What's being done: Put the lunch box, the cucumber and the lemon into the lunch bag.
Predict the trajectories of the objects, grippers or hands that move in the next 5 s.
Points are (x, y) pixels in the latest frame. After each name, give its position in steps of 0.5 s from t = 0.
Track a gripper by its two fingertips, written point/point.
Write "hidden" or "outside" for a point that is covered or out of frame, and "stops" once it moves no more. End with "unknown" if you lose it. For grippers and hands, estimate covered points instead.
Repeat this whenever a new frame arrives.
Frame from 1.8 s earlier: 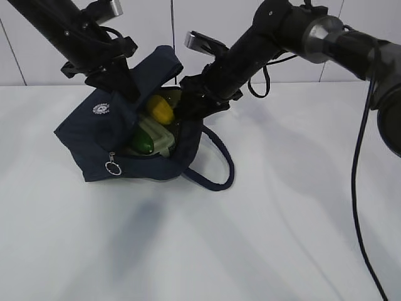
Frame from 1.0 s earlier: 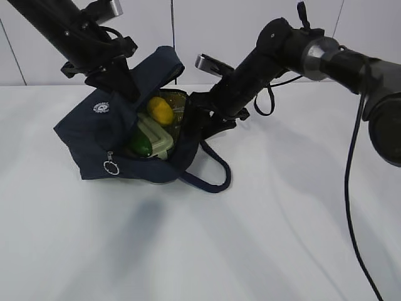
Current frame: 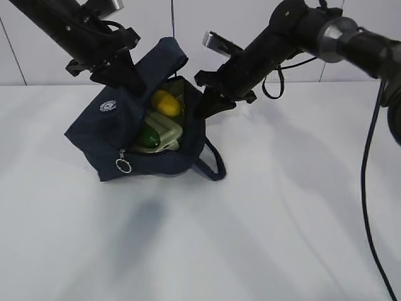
navy lunch bag: (140, 120) (176, 105) (203, 99) (220, 102) (226, 108) (222, 110) (211, 110) (204, 110) stops
yellow lemon: (166, 103) (196, 89) hidden hidden hidden hidden hidden hidden hidden hidden hidden
pale green lunch box: (158, 132) (193, 117) (222, 110) (236, 116) (239, 126) hidden hidden hidden hidden hidden hidden
green cucumber: (145, 134) (182, 123) (214, 119) hidden hidden hidden hidden hidden hidden hidden hidden
robot's left gripper: (147, 95)/(148, 94) (184, 81)/(185, 80) (223, 71)/(224, 70) (229, 88)/(230, 88) (234, 106)/(235, 106) (224, 108)/(226, 106) (197, 103)/(205, 95) (180, 98)/(188, 90) (167, 96)/(177, 85) (122, 61)/(135, 53) outside
robot's right gripper: (200, 113)/(201, 113) (220, 78)/(221, 78) (243, 60)/(243, 60) (246, 60)/(247, 60) (249, 63)/(250, 63) (243, 69)/(245, 69) (234, 66)/(242, 67) (222, 60)/(233, 63) (220, 38)/(232, 41) (210, 16)/(221, 21) outside

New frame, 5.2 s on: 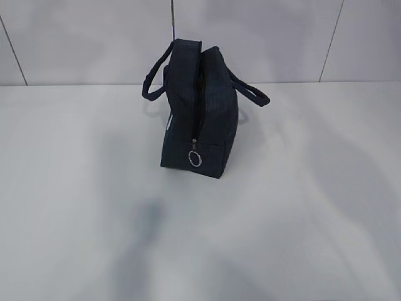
robot's right gripper: outside outside outside outside outside (265, 76)/(277, 75) (220, 142)/(233, 136) (204, 154)/(216, 154) (206, 150)/(220, 148) (193, 173)/(210, 159) (185, 188)/(200, 175)

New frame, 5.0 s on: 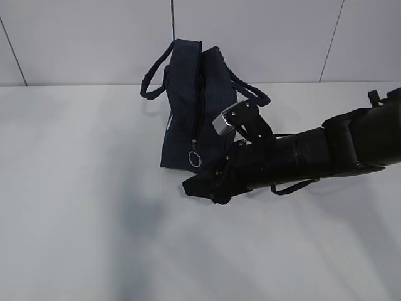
robot's right gripper: (185, 188)/(200, 175) (188, 188)/(202, 172) (193, 182)/(208, 167) (190, 171)/(206, 158) (193, 179)/(208, 166) (188, 163)/(203, 152) (185, 163)/(196, 155) (183, 160)/(191, 155) (184, 163)/(192, 158) (187, 162)/(189, 161) (187, 161)/(187, 161)

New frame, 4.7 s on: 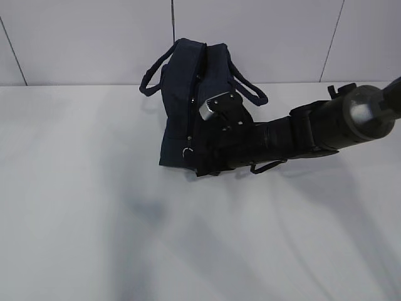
robot's left gripper: outside outside outside outside outside outside outside outside (20, 54)/(34, 58) (87, 91)/(102, 98) (126, 82)/(137, 96)
robot's right gripper: (188, 161)/(188, 161) (185, 160)/(185, 160) (175, 163)/(175, 163) (172, 149)/(172, 149) (174, 132)/(174, 132) (172, 118)/(172, 118) (170, 99)/(170, 99) (175, 94)/(175, 94) (176, 88)/(176, 88) stops

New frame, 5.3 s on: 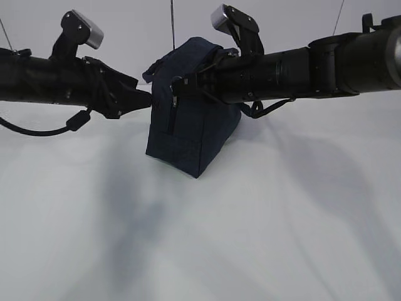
navy lunch bag: (194, 106) (194, 106) (194, 107) (195, 110) (193, 117) (188, 122) (185, 124) (185, 124) (185, 124) (189, 124) (191, 124)
robot's left gripper: (144, 85)/(156, 98) (161, 95)/(171, 104) (173, 104)/(174, 104) (179, 111)/(179, 112) (180, 127)/(180, 127) (172, 130)/(172, 130) (167, 130)/(167, 130) (167, 132)/(167, 132) (169, 129)/(169, 129) (167, 126)/(173, 129) (169, 110)/(178, 106)
robot's right gripper: (175, 90)/(175, 90) (175, 90)/(175, 90) (175, 90)/(175, 90) (181, 74)/(181, 74) (182, 73)/(182, 73) (184, 71)/(184, 71) (188, 63)/(188, 63) (195, 59)/(195, 59) stops

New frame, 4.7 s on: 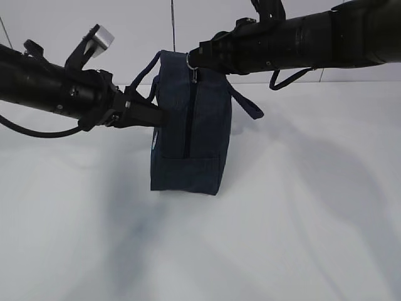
navy lunch bag: (191, 124) (191, 124) (192, 125) (193, 127) (192, 132) (185, 144) (178, 156) (171, 168) (168, 170) stops
robot's left gripper: (166, 122)/(174, 123) (168, 102)/(178, 98) (176, 100)/(176, 100) (180, 108)/(180, 108) (183, 119)/(183, 119) (185, 129)/(185, 129) (169, 137)/(169, 137) (154, 148)/(154, 148) (149, 153)/(149, 153) (145, 151)/(152, 151) (102, 111)/(110, 108)
robot's right gripper: (195, 59)/(195, 59) (194, 59)/(194, 59) (195, 58)/(195, 58) (204, 57)/(204, 57) (206, 46)/(206, 46) (206, 36)/(206, 36) (206, 46)/(206, 46) (203, 61)/(203, 61) (200, 69)/(200, 69) (197, 68)/(197, 68) (196, 68)/(196, 68)

